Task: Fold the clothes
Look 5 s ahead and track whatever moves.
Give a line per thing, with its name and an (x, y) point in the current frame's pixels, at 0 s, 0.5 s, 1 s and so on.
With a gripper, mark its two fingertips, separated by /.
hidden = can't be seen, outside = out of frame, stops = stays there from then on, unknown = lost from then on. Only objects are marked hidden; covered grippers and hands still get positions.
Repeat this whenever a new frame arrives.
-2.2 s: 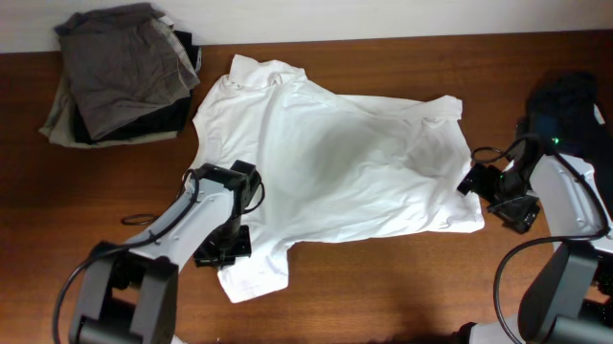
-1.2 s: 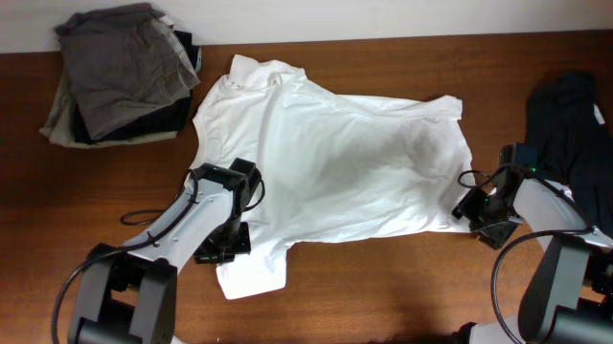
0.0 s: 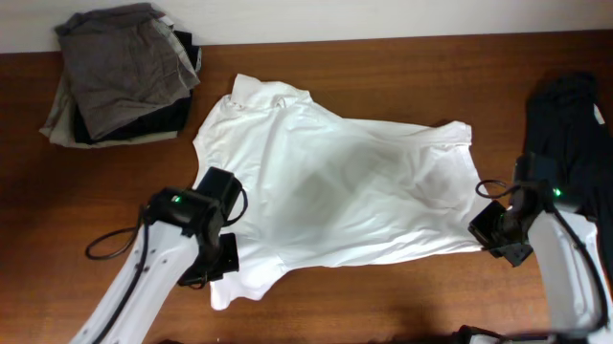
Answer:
white t-shirt: (328, 189) (329, 174) (329, 165) (329, 165) (329, 165) (329, 165) (329, 166) (326, 171) (324, 175) stops
robot's left gripper: (213, 276)/(213, 276) (230, 210)/(230, 210) (212, 180)/(212, 180) (196, 172)/(233, 159) (214, 195)/(215, 194) (221, 210)/(221, 210) (213, 210)/(213, 210) (199, 224)/(199, 224) (179, 217)/(179, 217) (230, 199)/(230, 199) (236, 186)/(236, 186)
robot's right gripper: (485, 242)/(485, 243) (489, 226)/(492, 229) (484, 205)/(484, 206) (469, 186)/(486, 203) (483, 184)/(491, 190) (451, 212)/(453, 213) (447, 216)/(448, 216) (452, 220)/(452, 220) (476, 229)/(476, 229) (451, 204)/(454, 206) (446, 199)/(449, 202)

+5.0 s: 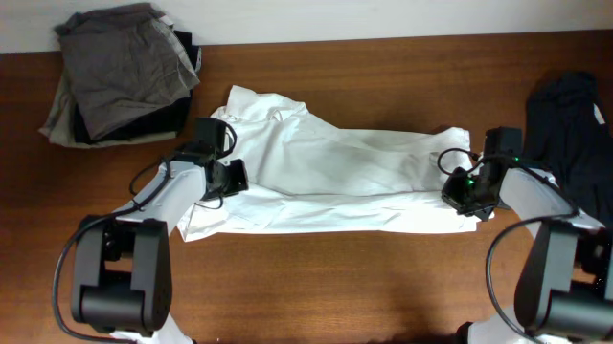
robot's left gripper: (236, 186)/(236, 186) (217, 177)/(217, 177) (191, 154)/(195, 153) (226, 99)/(254, 97) (283, 123)/(306, 116) (274, 118)/(291, 107) (273, 119)/(287, 110) (279, 115)/(279, 115) (278, 117)/(278, 117) stops
robot's right gripper: (446, 199)/(449, 202) (457, 193)/(465, 198) (473, 142)/(501, 157) (452, 114)/(490, 134) (443, 122)/(480, 143) (445, 129)/(484, 148) (446, 129)/(485, 148) (447, 117)/(486, 133) (444, 131)/(468, 143) (443, 132)/(465, 149) (444, 136)/(463, 151)

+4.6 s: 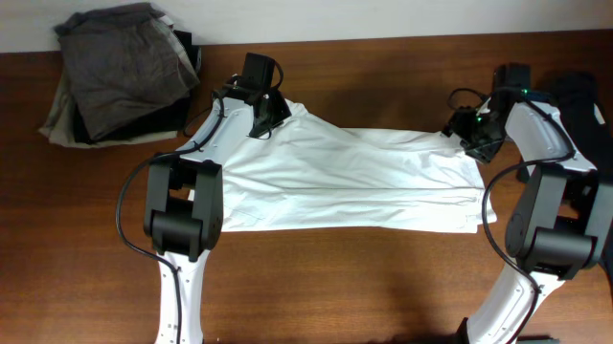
white t-shirt: (324, 173) (324, 173) (324, 173) (324, 173) (324, 173) (325, 175) (328, 180) (329, 184) stops
robot's left gripper: (278, 118)/(278, 118) (278, 120)/(278, 120) (278, 120)/(278, 120) (278, 120)/(278, 120) (270, 119)/(270, 119) (257, 118)/(257, 118) (228, 134)/(228, 134) (225, 150)/(225, 150) (224, 173)/(226, 173) (221, 176)/(226, 176) (242, 147)/(243, 147)
robot's right gripper: (443, 135)/(466, 152) (444, 137)/(462, 152) (446, 139)/(463, 153) (452, 143)/(458, 148) (455, 150)/(455, 150) (457, 150)/(457, 150) (462, 149)/(462, 149) (465, 146)/(466, 146) (470, 169)/(470, 169) (471, 174)/(484, 183) (472, 171)/(487, 179)

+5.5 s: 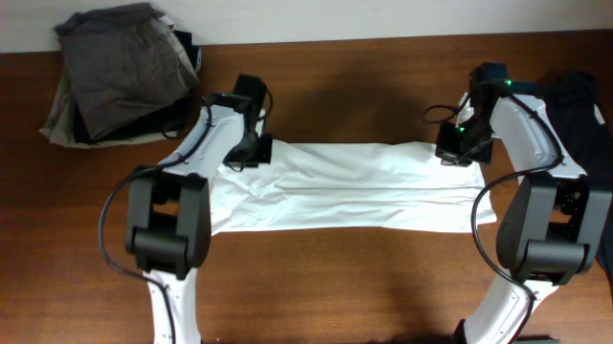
white t-shirt: (329, 186) (329, 186) (323, 185) (311, 184) (297, 186) (293, 186) (293, 186) (293, 186) (293, 187) (318, 188) (328, 188)
robot's left gripper: (255, 168)/(255, 168) (251, 170)/(251, 170) (229, 170)/(229, 170) (207, 172)/(207, 172) (182, 170)/(187, 169) (145, 152)/(192, 142) stops
robot's right gripper: (442, 163)/(442, 163) (439, 179)/(439, 179) (444, 176)/(445, 176) (460, 173)/(460, 173) (474, 153)/(474, 153) (462, 131)/(504, 148) (450, 150)/(480, 167) (429, 161)/(458, 175) (409, 180)/(416, 183) (442, 186)/(442, 186) (449, 164)/(449, 164)

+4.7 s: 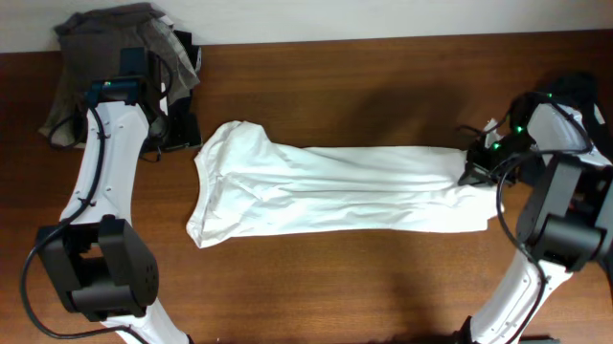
white t-shirt: (335, 188) (323, 187) (304, 187) stops
robot's right gripper: (460, 184)/(460, 184) (421, 165)/(422, 165) (371, 169)/(388, 172) (389, 151)/(415, 157) (403, 154)/(426, 160) (350, 161)/(374, 163) (373, 184)/(404, 181) (383, 202)/(410, 202) (384, 203)/(404, 205) (399, 216)/(400, 216) (343, 231)/(364, 228)

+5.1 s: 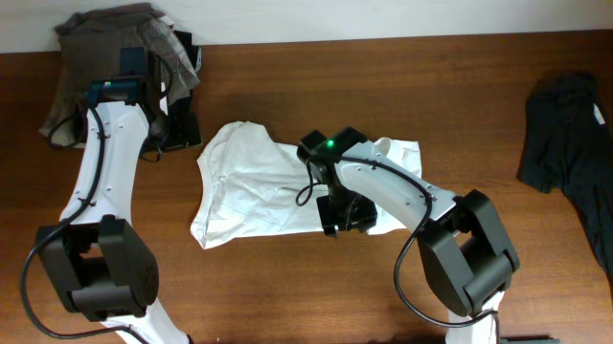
white t-shirt: (305, 187) (305, 187) (305, 187) (305, 187) (305, 187) (305, 187) (300, 188) (296, 188) stops
robot's right gripper: (337, 236)/(361, 231) (405, 152)/(417, 153) (410, 153)/(410, 153) (358, 162)/(358, 162) (389, 140)/(389, 140) (381, 187)/(381, 187) (358, 203)/(358, 203) (387, 132)/(392, 134) (360, 152)/(360, 152) (390, 120)/(408, 124) (401, 171)/(440, 178)

